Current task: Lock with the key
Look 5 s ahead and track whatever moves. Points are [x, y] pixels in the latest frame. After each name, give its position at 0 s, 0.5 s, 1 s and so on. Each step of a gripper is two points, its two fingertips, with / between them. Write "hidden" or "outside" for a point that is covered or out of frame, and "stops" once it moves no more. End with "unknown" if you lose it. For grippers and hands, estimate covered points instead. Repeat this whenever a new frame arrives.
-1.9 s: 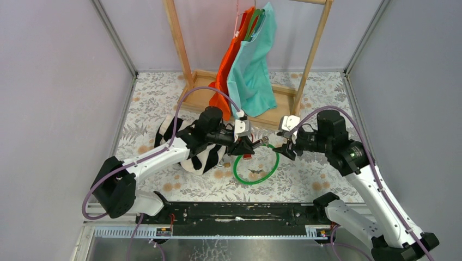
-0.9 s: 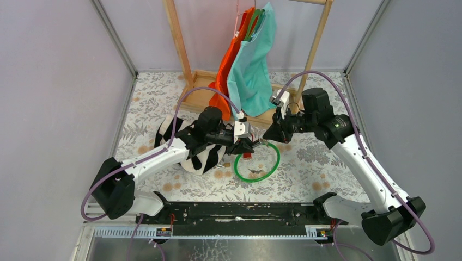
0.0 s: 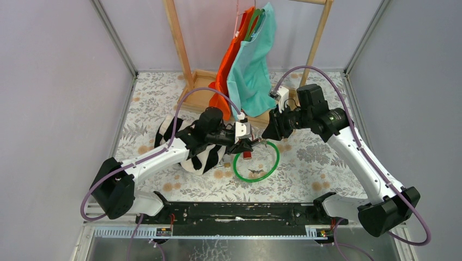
robot's right gripper: [262, 136]/[266, 132] [262, 138]/[266, 132] [263, 138]/[264, 136] [265, 137]/[265, 134] [266, 134]/[265, 131] [269, 131]/[269, 128] [271, 129]/[270, 126] [282, 117]/[282, 117] [287, 127]/[286, 122] [276, 151]/[276, 134] [268, 146]/[268, 135]

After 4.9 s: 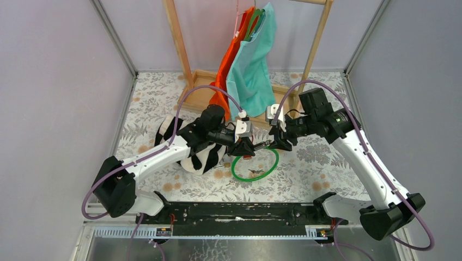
green cable lock: [255, 163] [255, 163] [255, 163] [254, 162] [253, 161] [251, 163] [248, 159] [247, 153] [247, 149] [248, 150] [249, 153]
silver keys on ring: [271, 143] [271, 143] [271, 143] [269, 143] [270, 143] [287, 137] [299, 147] [296, 166] [293, 179] stops
robot's left gripper: [257, 151]/[256, 155] [257, 151]/[256, 155] [256, 151]/[256, 154] [257, 149]/[257, 152] [257, 148]/[257, 152] [257, 154]/[257, 158] [255, 147]/[254, 150] [253, 136]/[253, 139] stops
robot's right gripper: [269, 147]/[269, 134] [266, 144]/[266, 140] [267, 141]/[267, 141] [269, 139]/[269, 139] [274, 136]/[274, 136] [287, 127]/[287, 127] [300, 143]/[300, 143] [296, 180]/[296, 180] [293, 176]/[295, 170] [281, 151]/[283, 138] [263, 151]/[263, 141]

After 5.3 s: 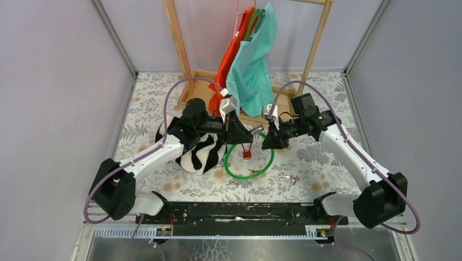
green cable lock: [250, 154] [258, 153] [287, 143] [291, 143] stops
robot's left gripper: [254, 137]/[254, 140] [255, 135]/[255, 141] [254, 129]/[254, 142] [253, 128]/[254, 142] [253, 128]/[254, 142] [244, 115]/[252, 131] [205, 89]/[224, 104] [163, 97]/[187, 104] [159, 106]/[182, 110] [161, 104]/[183, 109] [163, 105]/[185, 111]
robot's right gripper: [262, 146]/[262, 145] [271, 146]/[271, 144] [303, 139]/[304, 139] [305, 141]/[308, 141] [310, 139]/[316, 139] [318, 121]/[333, 117] [328, 103]/[346, 101] [317, 99]/[334, 98] [299, 110]/[318, 105] [301, 113]/[321, 106] [302, 113]/[323, 106]

